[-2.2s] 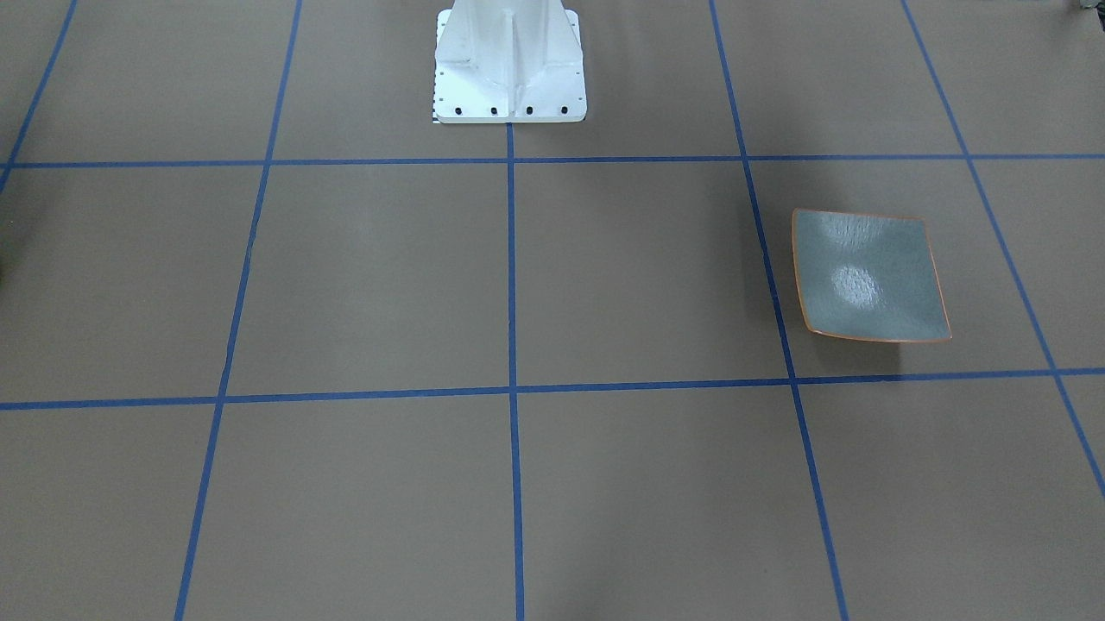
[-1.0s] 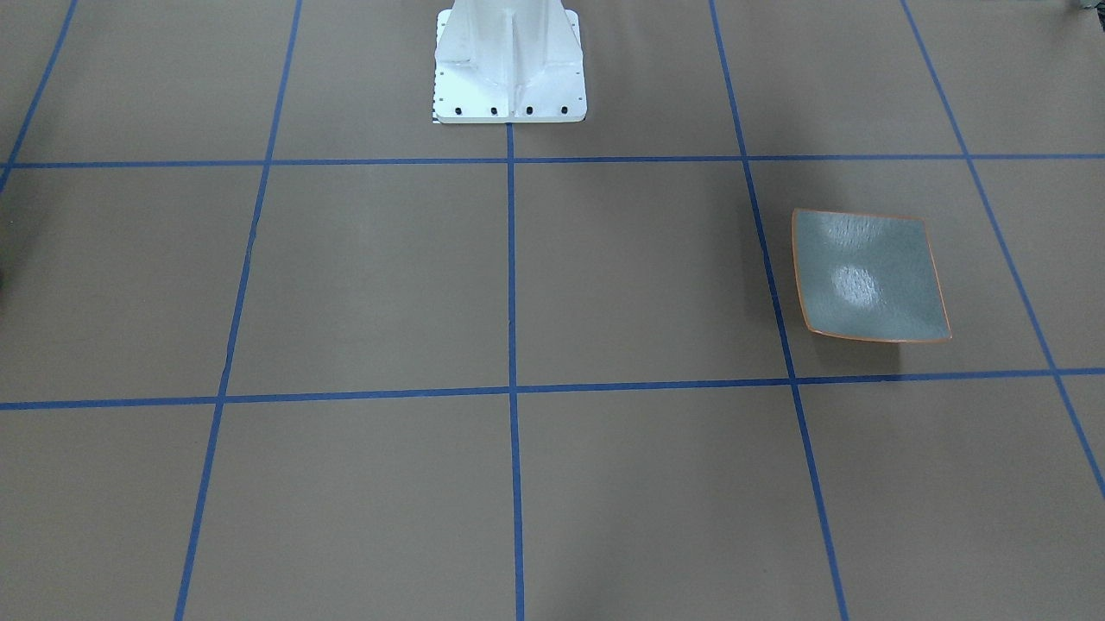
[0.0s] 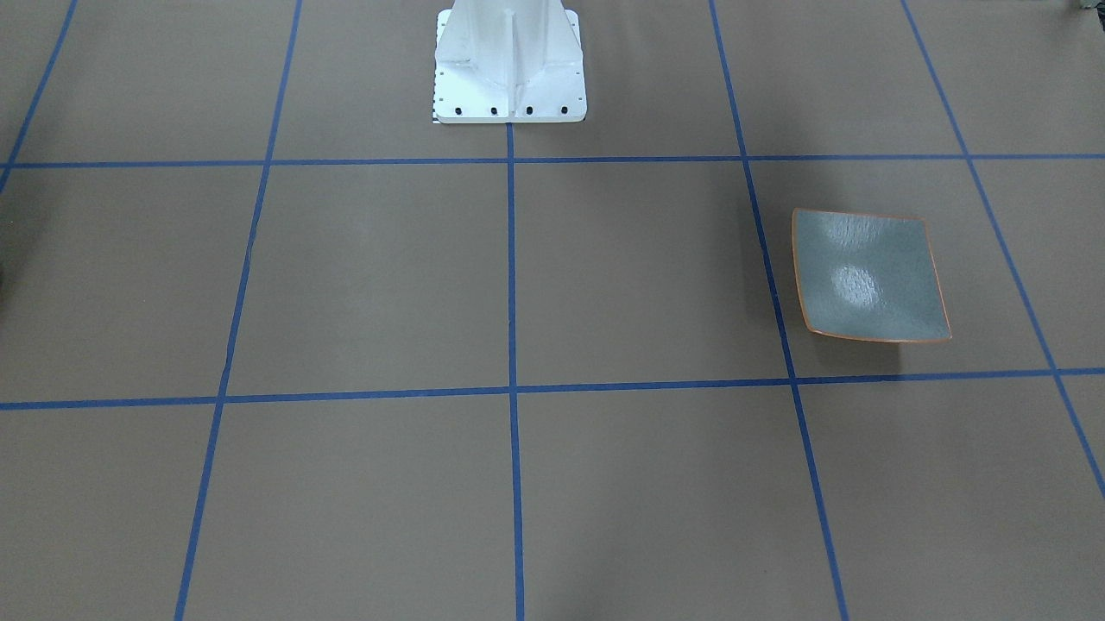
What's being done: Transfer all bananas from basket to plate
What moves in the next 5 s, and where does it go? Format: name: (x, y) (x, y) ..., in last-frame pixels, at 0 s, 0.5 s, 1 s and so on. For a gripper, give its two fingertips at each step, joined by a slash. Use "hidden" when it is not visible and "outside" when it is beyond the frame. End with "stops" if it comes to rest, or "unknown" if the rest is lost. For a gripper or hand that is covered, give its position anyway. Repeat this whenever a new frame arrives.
yellow banana: hidden hidden hidden hidden hidden hidden hidden (324, 306) (393, 280) (450, 255) (480, 229)
robot's left gripper: outside outside outside outside outside outside outside/(1090, 203) (959, 235)/(899, 183) (734, 214)/(679, 153) (587, 173)/(536, 107) (558, 155)/(509, 84)
robot's right gripper: outside outside outside outside outside (64, 346)/(27, 352) (244, 332)/(212, 334) (330, 297)/(299, 301) (408, 271)/(375, 277) (466, 240)/(432, 248) (505, 210)/(471, 221)

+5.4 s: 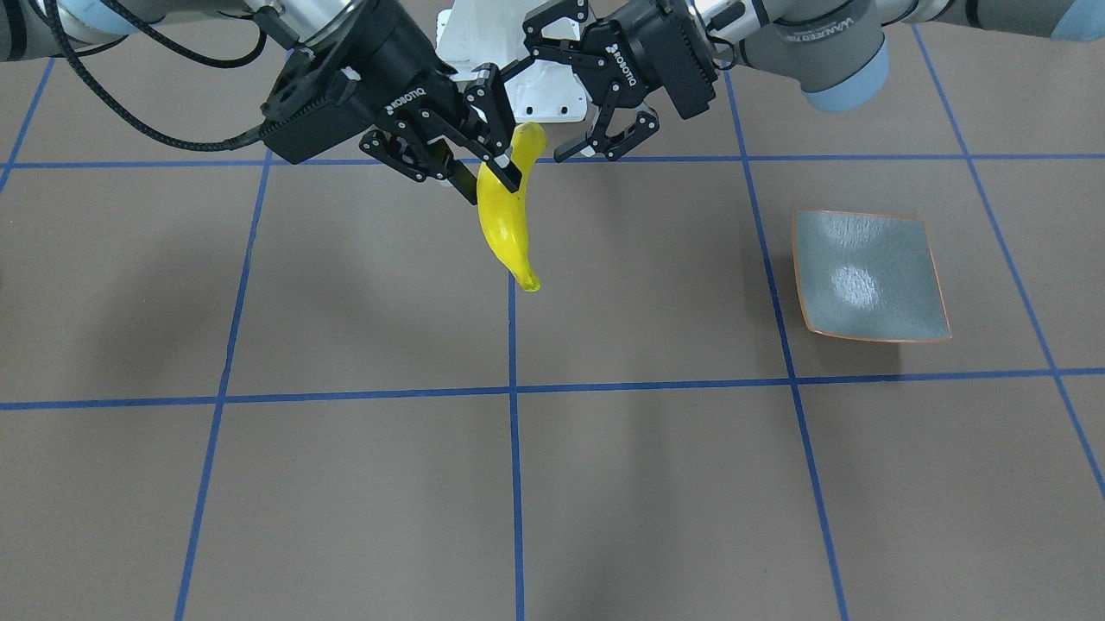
yellow banana: (506, 205) (515, 188) (521, 180) (528, 175) (541, 180) (590, 192) (697, 213) (793, 227) (861, 245) (882, 267) (898, 284)
robot's left gripper: (556, 156)/(505, 85) (555, 158)/(504, 86) (540, 150)/(494, 83) (518, 136)/(492, 98) (520, 137)/(500, 111) (571, 164)/(552, 142) (686, 186)/(669, 172) (781, 203)/(764, 195) (843, 220)/(824, 216) (872, 240)/(851, 238) (890, 253)/(865, 251)
robot's right gripper: (519, 187)/(485, 199) (528, 167)/(495, 181) (533, 158)/(499, 173) (535, 152)/(501, 168) (542, 131)/(471, 168) (450, 191)/(373, 225) (271, 288)/(193, 309) (103, 326)/(13, 348) outside outside outside

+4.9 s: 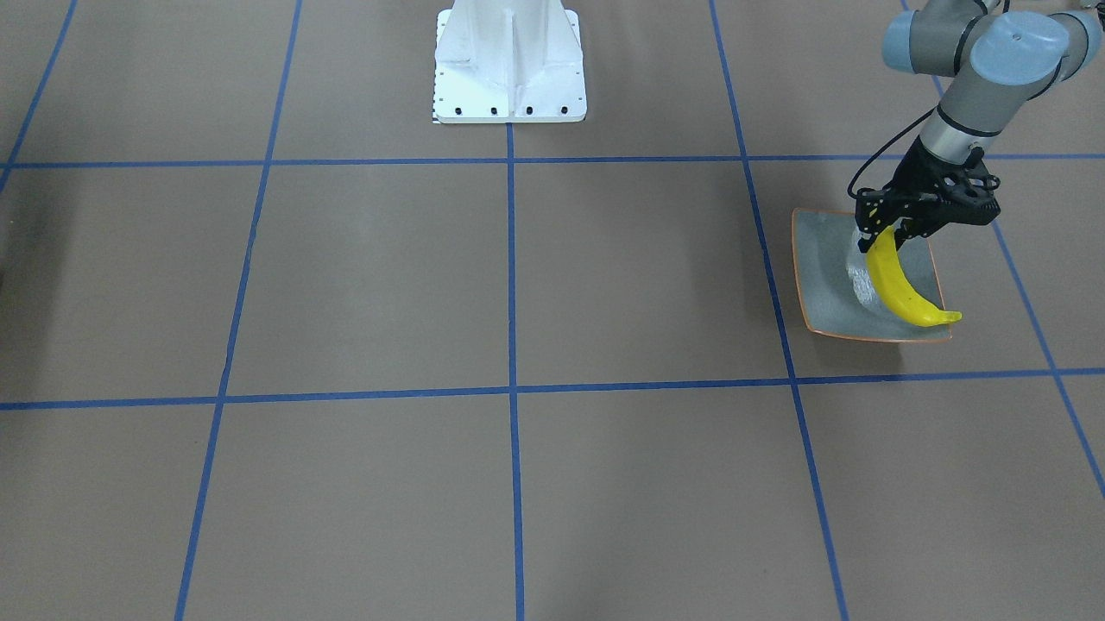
yellow banana: (900, 285) (890, 284) (880, 283) (870, 283) stops
robot's left gripper: (887, 252)/(863, 249) (926, 257)/(865, 246) (954, 253)/(892, 234) stops

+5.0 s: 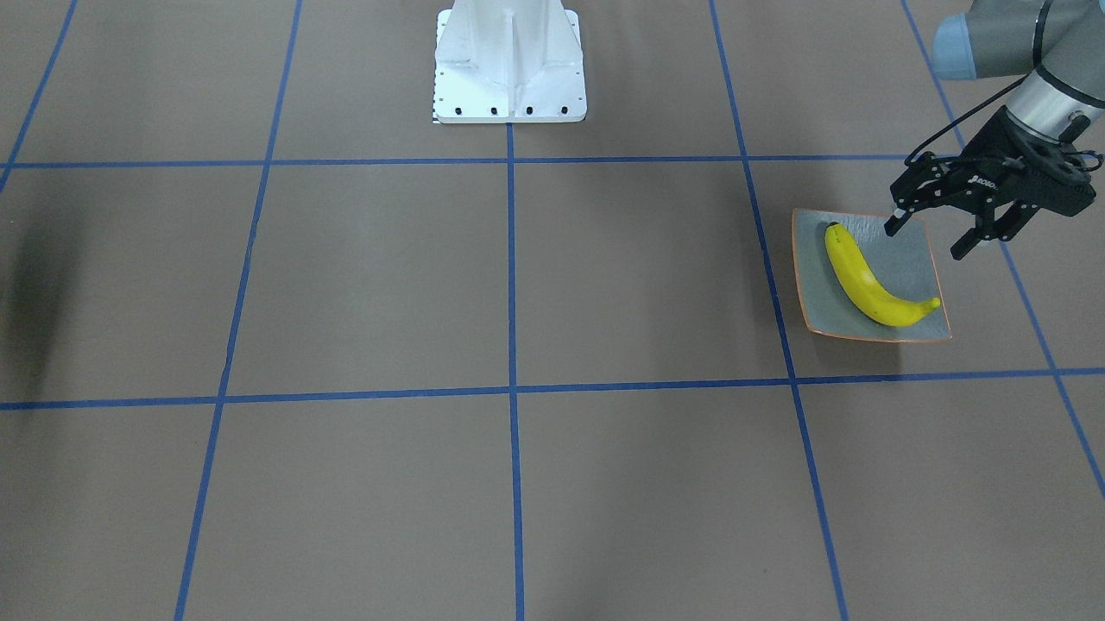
yellow banana: hidden hidden (249, 323) (325, 287) (465, 221) (515, 201) (525, 192) (534, 183) (542, 179) (587, 200) (704, 241)
robot's left gripper: (951, 255)/(890, 233) (912, 268)/(852, 246) (771, 250)/(711, 215) (642, 200)/(584, 146) (598, 172)/(541, 111) (585, 162)/(529, 99) (580, 156)/(525, 92) (558, 146)/(522, 102) (546, 138)/(521, 108) (578, 161)/(554, 136) (693, 211)/(672, 196)
robot's right gripper: outside outside (217, 340)/(184, 342) (372, 265)/(339, 271) (485, 212)/(451, 221) (541, 186)/(508, 198) (555, 169)/(522, 183) (557, 166)/(524, 181) (560, 164)/(513, 186) (530, 173)/(455, 206) (382, 266)/(308, 286)

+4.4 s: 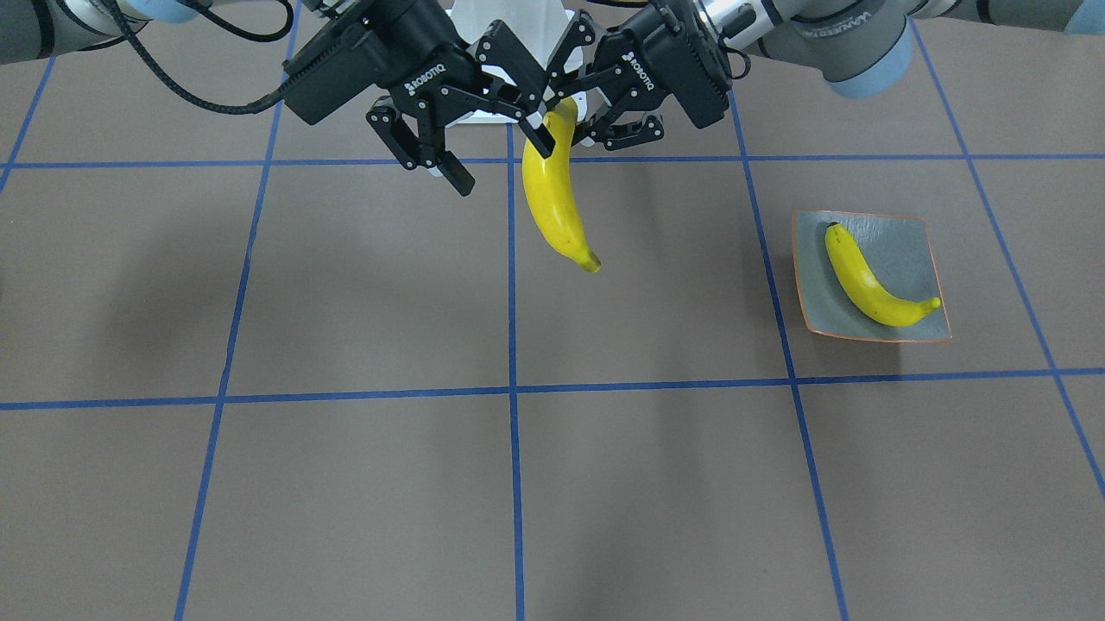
yellow banana: (554, 188) (670, 229) (771, 257) (846, 263) (881, 270) (874, 275) (876, 271) stops
robot's left gripper: (559, 149)/(535, 120) (657, 199)/(635, 182) (769, 227)/(748, 216) (858, 233)/(835, 226) (864, 241)/(840, 238) (852, 247)/(822, 242) (853, 243)/(809, 234) (841, 224)/(783, 204) (828, 225)/(769, 202) stops
robot's right gripper: (553, 156)/(477, 192) (432, 239)/(359, 263) (257, 310)/(175, 326) (89, 331)/outside (24, 335)/outside (17, 338)/outside outside outside outside outside outside

